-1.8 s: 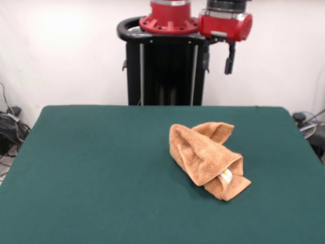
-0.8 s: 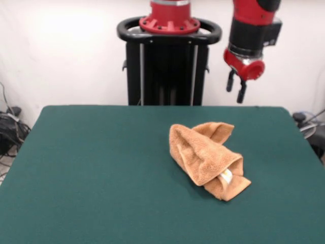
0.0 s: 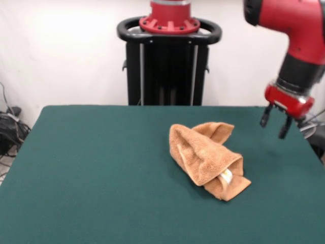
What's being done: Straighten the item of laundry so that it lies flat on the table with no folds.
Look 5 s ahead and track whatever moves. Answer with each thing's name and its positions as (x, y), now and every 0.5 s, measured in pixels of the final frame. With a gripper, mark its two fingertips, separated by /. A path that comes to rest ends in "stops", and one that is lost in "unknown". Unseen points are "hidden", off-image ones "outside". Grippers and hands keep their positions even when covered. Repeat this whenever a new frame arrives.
gripper: (279, 133)/(266, 125) (297, 155)/(282, 146) (239, 153)/(229, 143) (183, 145)/(175, 136) (186, 142)/(178, 132) (194, 141)/(186, 132) (205, 132)/(196, 123) (223, 109)/(214, 100) (226, 108)/(216, 99) (240, 113)/(228, 103) (262, 108)/(247, 98)

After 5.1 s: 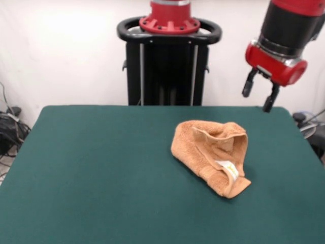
gripper: (264, 108)/(249, 97) (264, 120)/(248, 108) (245, 135)/(233, 123) (234, 152)/(221, 140) (223, 158)/(211, 145) (191, 141)/(191, 141) (187, 138)/(187, 138) (192, 132)/(192, 132) (200, 126)/(200, 125) (211, 134)/(200, 120) (228, 140)/(217, 126)

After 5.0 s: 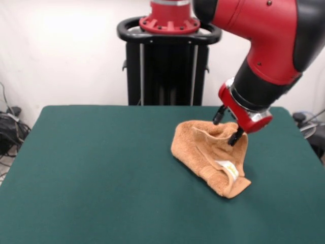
orange towel: (213, 155) (213, 155) (213, 155) (212, 156) (211, 156) (215, 155) (240, 136) (266, 108) (286, 84) (291, 84) (297, 94)
gripper: (229, 140)/(218, 126) (236, 142)/(226, 128) (228, 154)/(218, 140) (217, 153)/(214, 148) (213, 150)/(213, 150) (219, 144)/(219, 144) (238, 106)/(238, 106) (266, 61)/(266, 61) (296, 35)/(296, 35) (299, 37)/(299, 37) (307, 50)/(307, 50)

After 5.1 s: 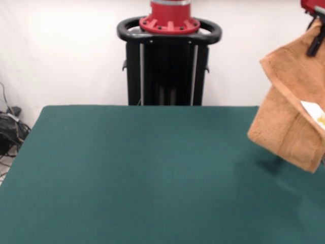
orange towel: (299, 97) (304, 105) (297, 109) (264, 113) (190, 130) (165, 177) (160, 186) stops
gripper: (309, 51)/(309, 51) outside (318, 60)/(318, 60) (267, 69)/(267, 69) (178, 83)/(171, 76) (122, 95)/(109, 84) (117, 111)/(99, 100) (159, 114)/(139, 104) (225, 118)/(208, 105) (225, 139)/(212, 125) (200, 145)/(188, 130)

